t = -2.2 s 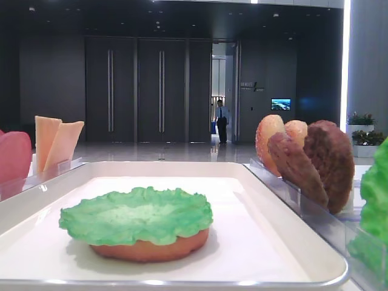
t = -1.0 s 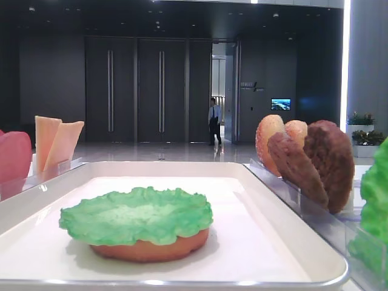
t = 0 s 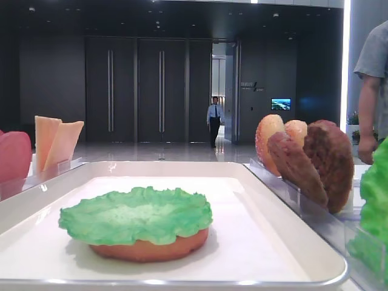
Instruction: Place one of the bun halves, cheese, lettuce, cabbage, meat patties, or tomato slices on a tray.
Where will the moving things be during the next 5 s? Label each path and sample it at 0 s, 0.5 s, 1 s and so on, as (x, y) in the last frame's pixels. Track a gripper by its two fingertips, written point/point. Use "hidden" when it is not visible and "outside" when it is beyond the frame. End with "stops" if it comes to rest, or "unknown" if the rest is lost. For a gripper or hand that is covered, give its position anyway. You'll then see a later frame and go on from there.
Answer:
red tomato slice: (12, 165) (12, 165) (12, 165) (12, 165) (12, 165) (12, 165) (12, 165) (12, 164) (11, 162) (11, 160) (75, 138)
robot's left gripper: outside outside outside outside/(19, 45) outside/(42, 66) outside/(41, 104) outside/(40, 132) (0, 146)/(43, 153) (6, 157)/(33, 163) (9, 158)/(14, 160) (70, 111)/(76, 110)

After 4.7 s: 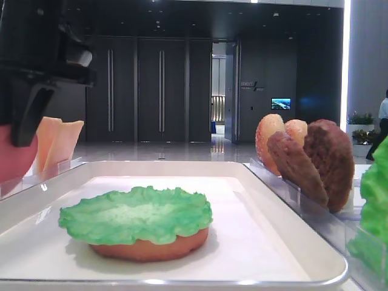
red tomato slice: (11, 159) (112, 127) (179, 120) (183, 148) (172, 156) (165, 154) (155, 168) (156, 165) (158, 170) (157, 176) (148, 190)
robot's left gripper: (13, 149)/(19, 151) (109, 95)/(115, 93) (191, 93)/(196, 88) (175, 138)/(180, 133) (167, 140)/(172, 135) (153, 148)/(158, 142) (149, 153)/(154, 148) (149, 152)/(154, 147) (152, 149)/(157, 144) (152, 162)/(158, 157) (117, 182)/(152, 151)

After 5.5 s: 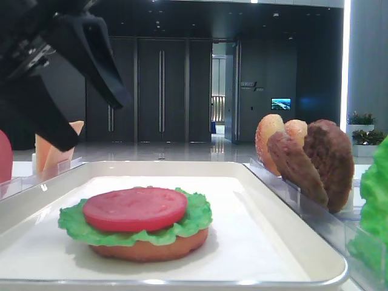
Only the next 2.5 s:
robot's left gripper: (80, 153)/(127, 116) outside/(29, 56) outside stops

